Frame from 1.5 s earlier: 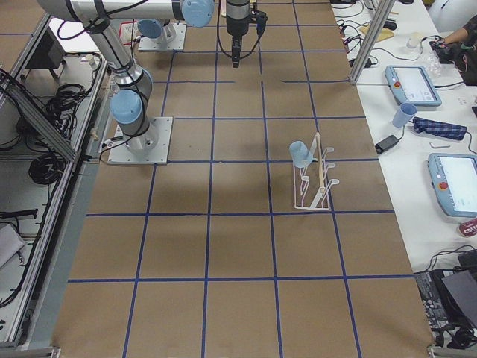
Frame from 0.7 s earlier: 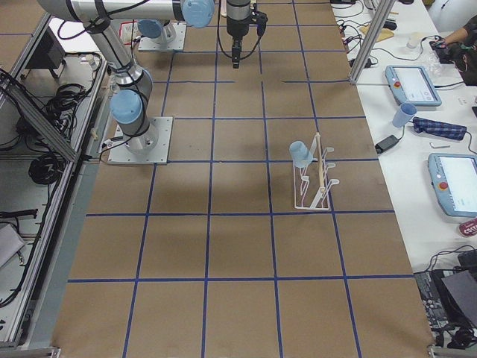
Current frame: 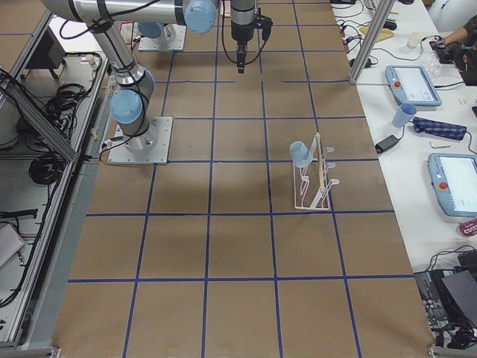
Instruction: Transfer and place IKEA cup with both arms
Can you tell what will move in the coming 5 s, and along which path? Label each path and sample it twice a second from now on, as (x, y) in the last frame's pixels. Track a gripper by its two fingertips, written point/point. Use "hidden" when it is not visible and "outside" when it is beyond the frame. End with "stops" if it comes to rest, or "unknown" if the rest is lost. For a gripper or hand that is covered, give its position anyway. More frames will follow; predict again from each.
robot's right gripper: (242, 57)/(241, 72) (260, 79)/(262, 95) (278, 106)/(283, 122) (281, 124)/(290, 140) (288, 139)/(297, 154) (288, 141)/(297, 157) (288, 143)/(297, 159) (288, 143)/(297, 159) (289, 145)/(297, 158) stops

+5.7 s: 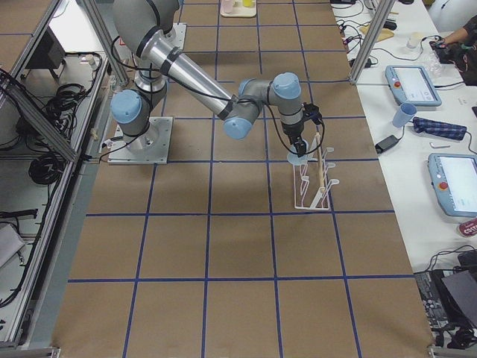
light blue cup: (298, 152) (298, 148) (297, 144) (295, 133) (285, 99) (278, 68) (276, 48) (275, 28) (271, 21) (267, 19) (264, 17)
robot's left gripper: outside outside outside outside outside outside outside (257, 2)/outside (260, 4)/outside (265, 13)/outside (267, 17)/outside
robot's right gripper: (294, 144)/(301, 156) (295, 146)/(301, 156) (298, 142)/(305, 153) (290, 126)/(297, 137) (281, 95)/(288, 107) (276, 54)/(281, 69) (278, 23)/(278, 40) (277, 19)/(273, 34) (272, 20)/(268, 33) (268, 15)/(263, 28) (266, 15)/(261, 28)

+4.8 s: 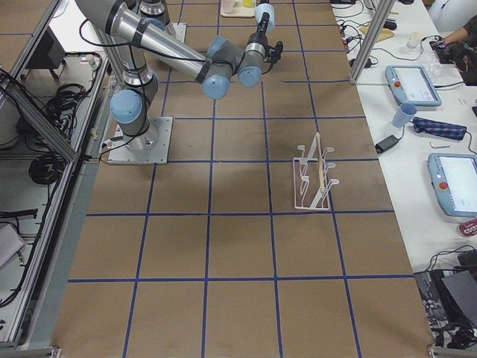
light blue cup: (265, 17) (264, 16) (263, 15) (262, 15) (262, 14) (261, 14) (263, 12) (268, 9) (264, 6) hidden hidden
robot's left gripper: (267, 16)/outside (264, 17)/outside (260, 18)/outside (262, 14)/(264, 8) (264, 10)/(264, 9) (264, 9)/(265, 8) (267, 8)/(267, 7) (272, 6)/(272, 5) (266, 8)/(266, 8) outside outside
robot's right gripper: (266, 14)/(262, 27) (266, 15)/(261, 28) (265, 14)/(260, 26) (265, 13)/(260, 25) (266, 12)/(260, 25) (267, 11)/(258, 28) (272, 15)/(262, 32) (276, 30)/(265, 50) (270, 43)/(258, 63) (259, 54)/(250, 71) (248, 51)/(244, 66)

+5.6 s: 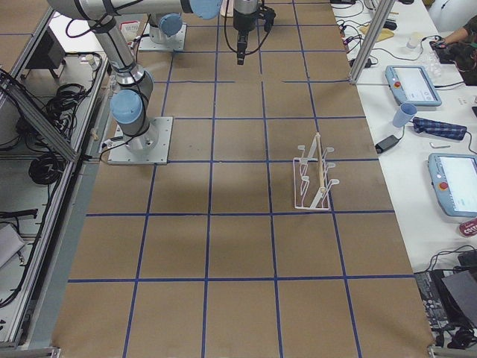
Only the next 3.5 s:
robot's left gripper: outside (249, 0)/(249, 1) (249, 3)/(249, 4) (249, 5)/(249, 5) outside/(249, 5) outside/(249, 3) outside outside

